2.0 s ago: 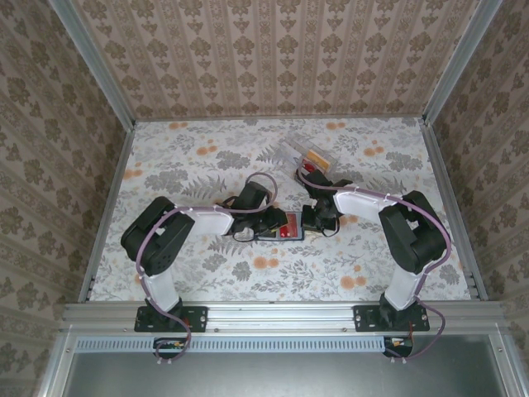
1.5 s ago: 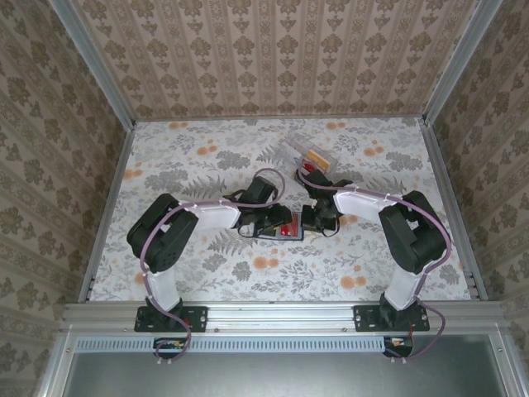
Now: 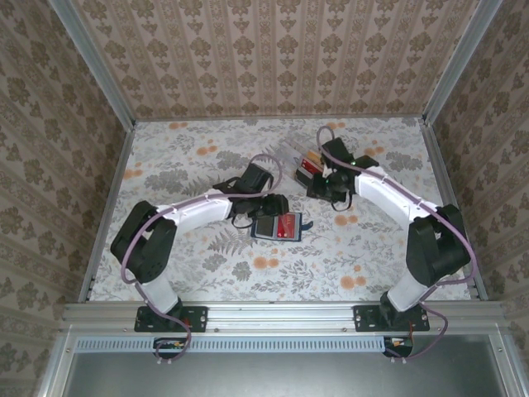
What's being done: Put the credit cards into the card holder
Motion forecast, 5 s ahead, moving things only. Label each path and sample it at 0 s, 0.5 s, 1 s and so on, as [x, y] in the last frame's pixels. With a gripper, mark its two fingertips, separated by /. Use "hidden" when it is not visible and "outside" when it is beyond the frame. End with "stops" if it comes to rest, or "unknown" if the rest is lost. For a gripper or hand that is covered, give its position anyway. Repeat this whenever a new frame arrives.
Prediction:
gold credit card: [318, 160] [318, 160] [318, 160] [311, 167] [304, 174] [305, 176] stops
black credit card: [307, 179] [307, 179] [307, 179] [298, 183] [290, 186] [290, 187] [290, 187] [291, 188] [293, 188] stops
clear plastic card stand: [305, 163] [305, 163] [305, 163] [300, 168] [296, 172] [296, 173] [296, 173] [297, 173] [299, 173] stops
robot's left gripper: [270, 212]/[285, 209] [260, 197]/[276, 193] [259, 196]/[275, 191] [259, 195]/[275, 190] [258, 194]/[274, 189] [248, 195]/[270, 188] [241, 197]/[264, 189] stops
robot's right gripper: [312, 195]/[320, 197] [327, 144]/[341, 149] [319, 148]/[330, 155] [310, 164]/[320, 172] [312, 160]/[324, 161] [300, 174]/[310, 169] [302, 174]/[312, 169] [305, 174]/[314, 168] [307, 172]/[314, 168] [309, 171]/[313, 168] [309, 166]/[312, 165]

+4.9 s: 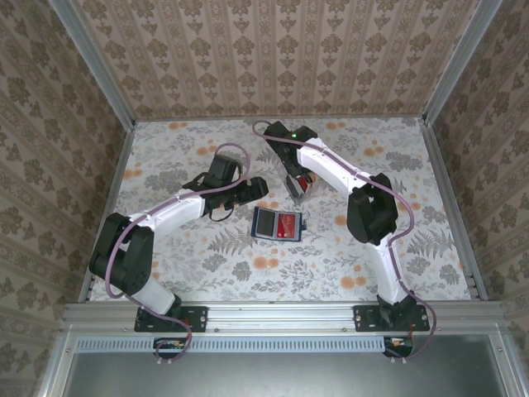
gold credit card: [308, 177] [308, 176] hidden hidden [297, 221] [295, 220] [293, 219] [290, 221] [287, 223] stops
robot's left gripper: [242, 199]/[264, 190] [243, 199]/[264, 190] [244, 201]/[262, 194] [247, 216]/[259, 211] [252, 219]/[259, 216] [256, 223]/[259, 222] [260, 224]/[262, 223] [259, 224]/[262, 222] [250, 221]/[259, 218] [255, 225]/[261, 223] [258, 226]/[262, 225]
robot's right gripper: [309, 167]/[313, 165] [306, 166]/[307, 166] [306, 187]/[306, 187] [299, 215]/[299, 215] [302, 221]/[302, 221] [297, 220]/[298, 220] [293, 214]/[293, 214] [287, 215]/[288, 215] [287, 217]/[288, 217] [289, 224]/[290, 224] [289, 225]/[290, 225]

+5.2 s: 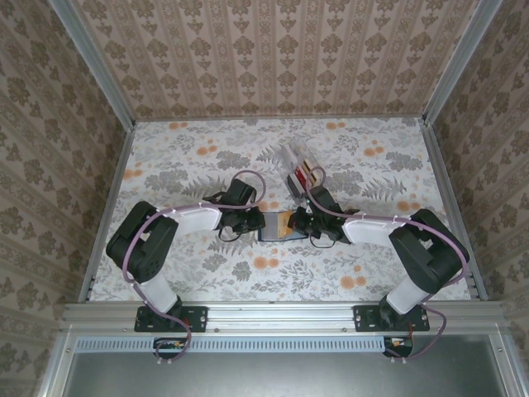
gold credit card: [286, 224] [284, 224] [281, 224] [279, 224] [277, 225] [277, 227] stops
robot's left gripper: [258, 226]/[262, 225] [253, 227]/[266, 223] [247, 226]/[261, 222] [252, 224]/[260, 221] [256, 222]/[261, 220] [258, 223]/[262, 221] [258, 223]/[263, 221] [257, 222]/[263, 220] [252, 218]/[262, 215] [244, 208]/[258, 203] [235, 202]/[251, 195]
robot's right gripper: [289, 224]/[289, 224] [288, 225]/[288, 225] [286, 225]/[286, 225] [286, 224]/[286, 224] [280, 224]/[281, 225] [281, 228]/[287, 229] [278, 229]/[281, 230] [275, 229]/[281, 230] [289, 191]/[297, 192] [298, 174]/[307, 172] [291, 181]/[300, 176]

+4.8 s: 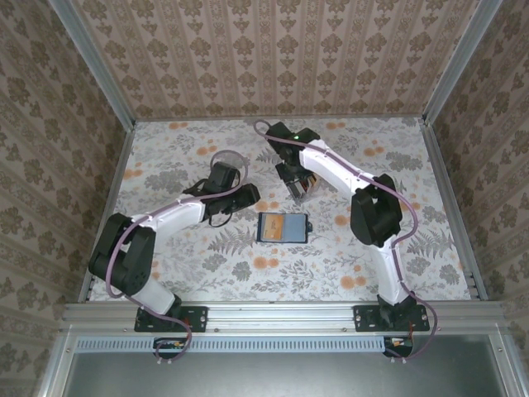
black credit card: [296, 186] [296, 187] hidden hidden hidden hidden [298, 185] [295, 184] [285, 180] [281, 180] [281, 184]
robot's left gripper: [240, 203]/[255, 196] [228, 203]/[244, 196] [225, 206]/[241, 199] [224, 207]/[240, 199] [223, 207]/[239, 200] [223, 207]/[239, 200] [229, 204]/[245, 196] [253, 194]/[264, 185] [268, 186]/[274, 178] [272, 177]/[273, 176] [272, 181]/[272, 180]
robot's right gripper: [292, 180]/[301, 176] [291, 183]/[300, 178] [293, 186]/[301, 180] [295, 183]/[301, 176] [296, 180]/[299, 177] [295, 176]/[295, 176] [296, 173]/[296, 173] [300, 181]/[300, 181] [287, 177]/[287, 177] [286, 178]/[287, 178] [286, 181]/[288, 184]

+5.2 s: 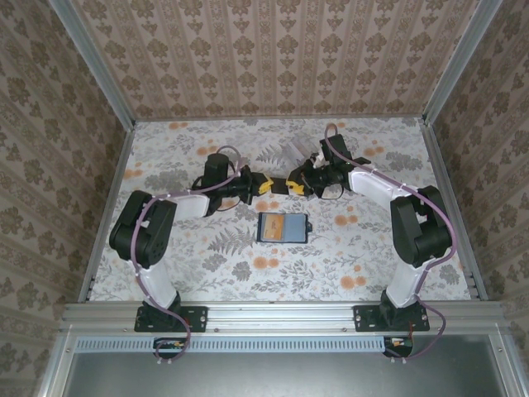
black credit card: [280, 186] [269, 195] [271, 213] [273, 223] [275, 223] [277, 225] [276, 226] [278, 225] [279, 225] [283, 226] [287, 228]
robot's left gripper: [271, 183]/[271, 183] [264, 192]/[264, 192] [262, 205]/[262, 205] [268, 216]/[268, 216] [271, 215]/[271, 215] [273, 220]/[273, 220] [271, 221]/[271, 221] [271, 221]/[271, 221] [275, 221]/[275, 221] [277, 221]/[277, 221] [279, 225]/[285, 223]
robot's right gripper: [287, 183]/[290, 188] [294, 190]/[297, 193] [288, 216]/[289, 216] [306, 223]/[306, 224] [314, 229]/[314, 229] stops

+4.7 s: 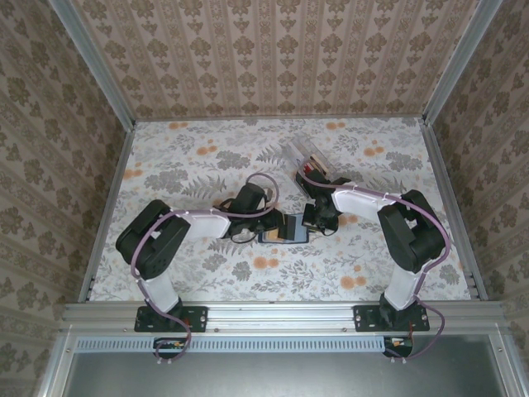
robot's left gripper: [280, 222]/[282, 222] [279, 225]/[287, 224] [285, 226]/[294, 224] [281, 225]/[292, 224] [274, 226]/[285, 225] [268, 214]/[282, 212] [252, 199]/[268, 194] [246, 193]/[263, 188] [236, 193]/[253, 188] stops
robot's right gripper: [313, 229]/[313, 229] [312, 229]/[313, 229] [312, 229]/[312, 229] [312, 229]/[312, 229] [311, 229]/[312, 229] [306, 214]/[313, 215] [309, 172]/[317, 172] [302, 176]/[311, 173] [303, 182]/[311, 177] [304, 181]/[310, 176] [306, 177]/[311, 173]

